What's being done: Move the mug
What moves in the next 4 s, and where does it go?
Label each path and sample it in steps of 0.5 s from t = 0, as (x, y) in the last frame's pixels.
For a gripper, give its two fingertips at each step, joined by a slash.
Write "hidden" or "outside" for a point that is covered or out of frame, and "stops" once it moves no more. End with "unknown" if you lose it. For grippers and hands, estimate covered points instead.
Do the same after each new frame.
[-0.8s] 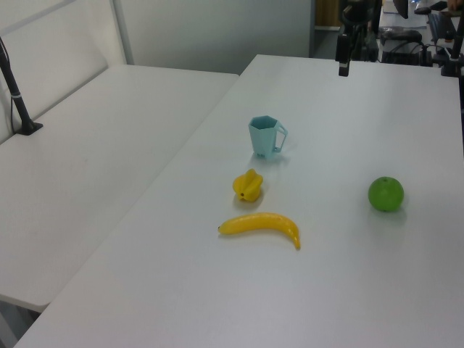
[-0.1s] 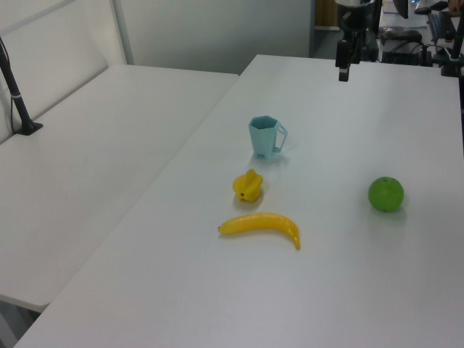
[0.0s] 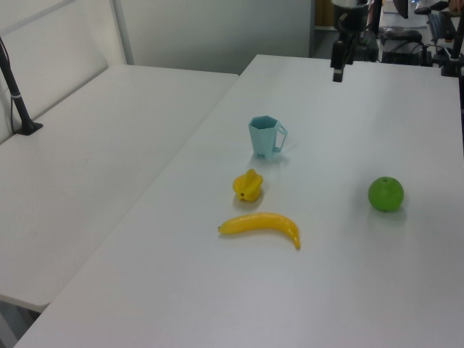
light blue hexagonal mug: (266, 136) (266, 136) (266, 136) (260, 135) (256, 129) (290, 116) (316, 133) (328, 143) (330, 144)
robot gripper: (337, 80)/(337, 68) (306, 114)/(308, 100) (280, 144)/(284, 129) (275, 147)/(276, 142) (272, 141)/(274, 137) (307, 128)/(308, 124) (335, 142)/(336, 138) (348, 154)/(347, 141) (351, 111)/(350, 98)

